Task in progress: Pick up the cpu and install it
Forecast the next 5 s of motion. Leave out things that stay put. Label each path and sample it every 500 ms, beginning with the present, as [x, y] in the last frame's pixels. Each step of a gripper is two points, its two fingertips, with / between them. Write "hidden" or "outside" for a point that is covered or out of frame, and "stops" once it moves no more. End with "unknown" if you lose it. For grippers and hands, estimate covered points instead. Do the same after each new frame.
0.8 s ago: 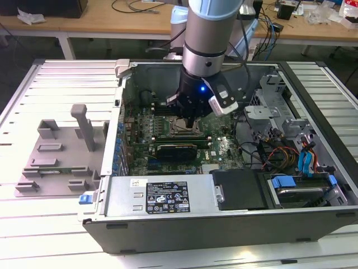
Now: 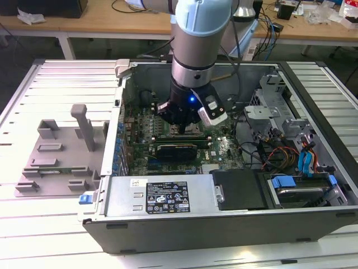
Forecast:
gripper: [181, 133]/[181, 133] [177, 135]/[176, 135] [170, 137]/[170, 137] [169, 138]/[168, 138] [168, 137]/[168, 137] [167, 136]/[167, 136] [170, 133]/[170, 133] [174, 131]/[174, 131] [178, 127]/[178, 127] [179, 122]/[179, 122] [180, 119]/[180, 119]

